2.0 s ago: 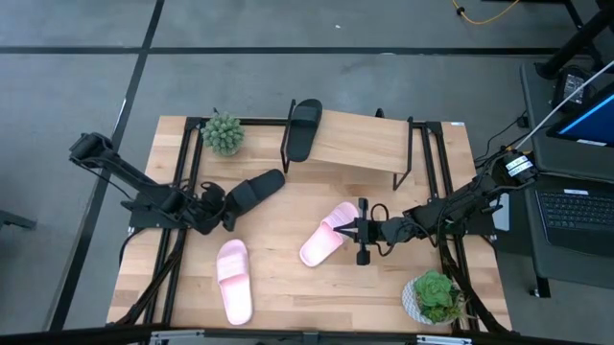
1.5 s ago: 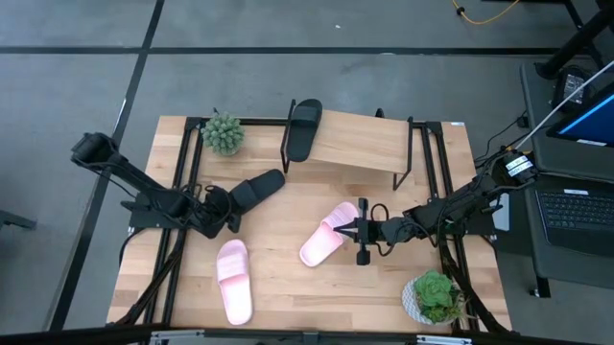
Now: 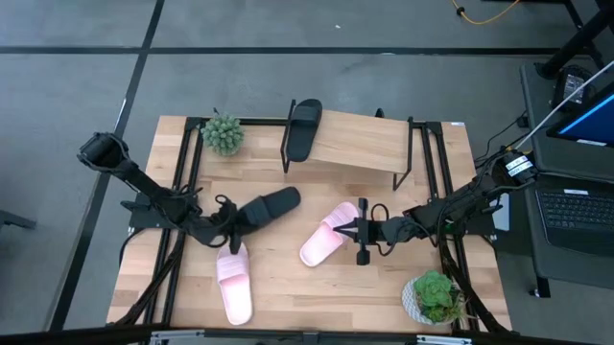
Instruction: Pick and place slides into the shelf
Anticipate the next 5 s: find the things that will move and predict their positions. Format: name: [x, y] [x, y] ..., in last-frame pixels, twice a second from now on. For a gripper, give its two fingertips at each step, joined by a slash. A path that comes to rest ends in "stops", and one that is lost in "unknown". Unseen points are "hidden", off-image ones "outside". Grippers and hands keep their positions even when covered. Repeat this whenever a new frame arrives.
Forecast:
black slide sandal: [266, 210] [277, 217] [288, 220] [299, 219] [308, 218] [316, 218] [316, 218] [316, 216] [316, 212] [317, 206] [321, 189]
robot's left gripper: [258, 227]/[258, 227] [263, 238]/[263, 238] [274, 235]/[274, 235] [281, 232]/[281, 232] [294, 230]/[294, 230] [294, 229]/[294, 230] [295, 229]/[295, 229] [297, 225]/[297, 225] [297, 225]/[297, 225] [300, 218]/[299, 221] [299, 203]/[298, 208]
robot's right gripper: [333, 230]/[333, 230] [325, 228]/[325, 227] [321, 226]/[321, 222] [319, 218]/[318, 215] [319, 219]/[318, 216] [319, 221]/[318, 213] [321, 220]/[318, 213] [313, 215]/[311, 209] [311, 214]/[310, 210] [312, 206]/[312, 205] [315, 198]/[315, 197]

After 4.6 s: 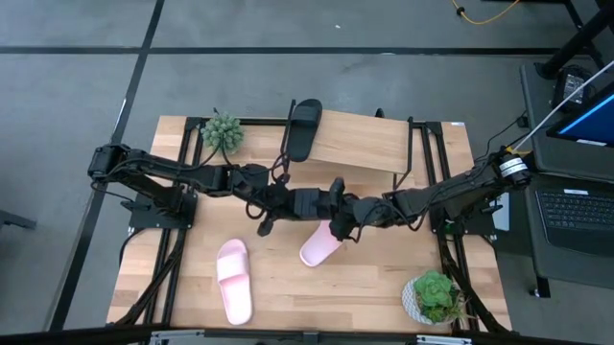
black slide sandal: [318, 205] [322, 185] [326, 164] [342, 135] [343, 134] [342, 136] [343, 135] [345, 134] [344, 135] [341, 135] [338, 136]
robot's left gripper: [302, 215]/[300, 219] [297, 199]/[296, 204] [289, 192]/[288, 197] stops
robot's right gripper: [312, 203]/[312, 202] [315, 197]/[315, 197] [328, 171]/[328, 171] [346, 132]/[346, 131] [347, 128]/[347, 128] [344, 130]/[344, 130] [346, 128]/[346, 127] [349, 124]/[350, 123] [343, 127]/[343, 127] [339, 127]/[340, 125] [334, 125]/[336, 122]

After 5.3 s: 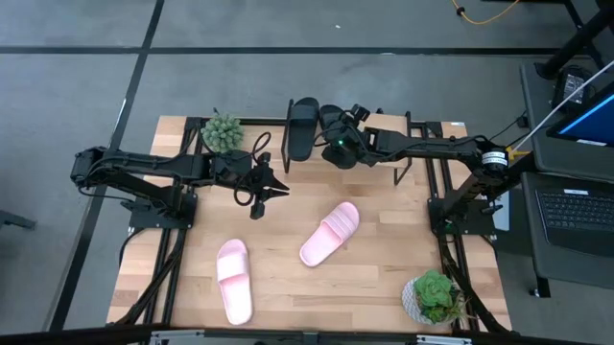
robot's right gripper: [332, 128]/[337, 120] [333, 125]/[341, 114] [333, 130]/[339, 119] [332, 146]/[336, 135] [336, 168]/[337, 157] [336, 176]/[337, 166] [339, 173]/[340, 163] [338, 173]/[339, 165] [340, 171]/[340, 163] [340, 168]/[341, 163] [340, 165]/[340, 164]

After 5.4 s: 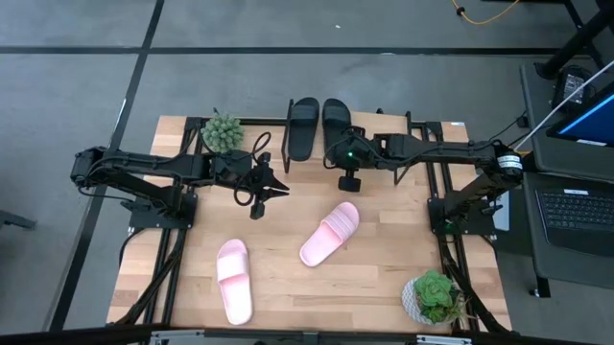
robot's right gripper: [336, 159]/[336, 158] [332, 160]/[332, 160] [331, 161]/[331, 160] [326, 161]/[326, 159] [324, 164]/[325, 157] [322, 165]/[323, 154] [337, 162]/[337, 162] [348, 191]/[348, 190] [355, 218]/[355, 218] [359, 225]/[359, 225] [355, 228]/[355, 227]

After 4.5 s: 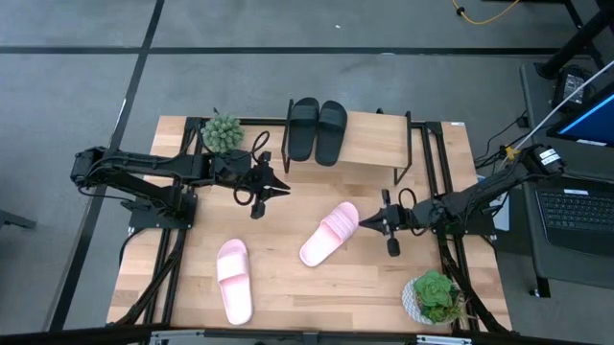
robot's left gripper: [290, 190]/[290, 193] [290, 199]/[289, 202] [269, 234]/[269, 235] [247, 259]/[247, 259] [241, 277]/[241, 277] [238, 279]/[238, 279] [231, 286]/[231, 286] [226, 270]/[226, 270] [237, 251]/[237, 251] [231, 249]/[231, 249] [228, 243]/[228, 243]

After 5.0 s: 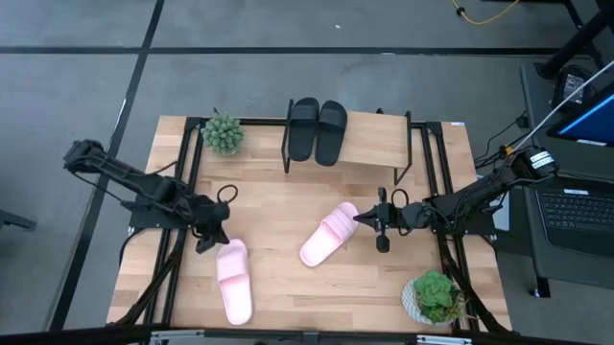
robot's left gripper: [228, 243]/[228, 243] [231, 243]/[231, 243] [236, 241]/[236, 241] [240, 235]/[240, 235] [240, 233]/[240, 233] [241, 228]/[242, 234] [241, 227]/[242, 235] [241, 227]/[242, 235] [240, 231]/[240, 238] [237, 237]/[236, 245] [231, 245]/[231, 252]

